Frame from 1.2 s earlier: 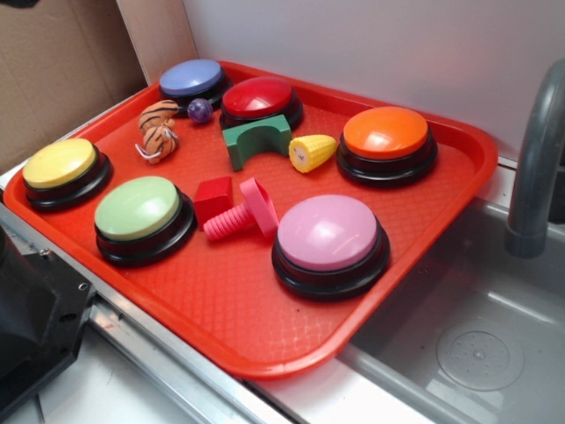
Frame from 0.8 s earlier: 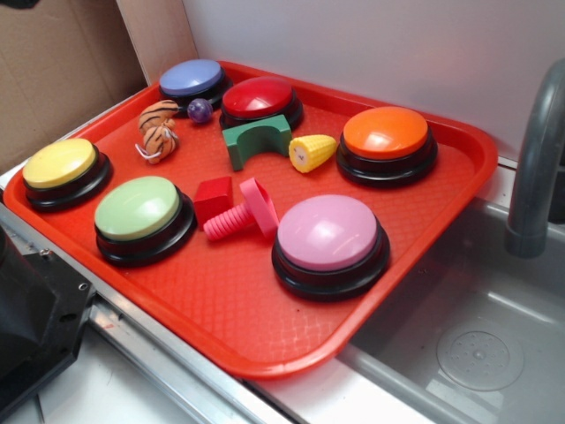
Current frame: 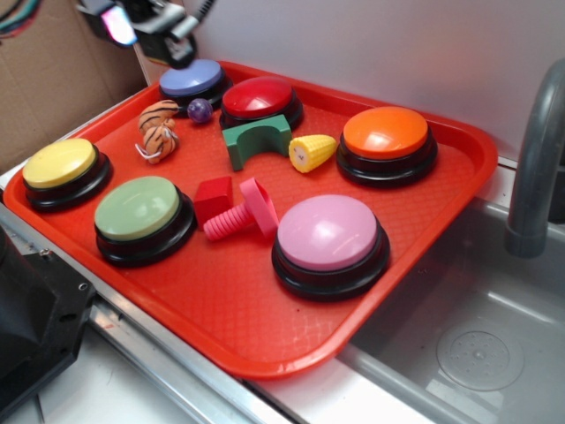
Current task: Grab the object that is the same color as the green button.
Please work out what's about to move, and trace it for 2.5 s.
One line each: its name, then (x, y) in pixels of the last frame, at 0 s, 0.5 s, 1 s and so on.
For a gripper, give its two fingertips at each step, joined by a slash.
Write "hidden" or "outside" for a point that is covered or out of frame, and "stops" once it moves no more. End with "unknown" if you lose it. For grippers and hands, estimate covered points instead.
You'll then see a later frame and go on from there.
green arch block: (257, 139) (257, 139) (257, 139) (257, 139) (239, 119) (216, 93)
robot's right gripper: (132, 50)/(178, 65) (191, 92)/(236, 109) (217, 130)/(262, 148) (224, 150)/(267, 167) (225, 152)/(256, 161) (192, 115)/(226, 122)

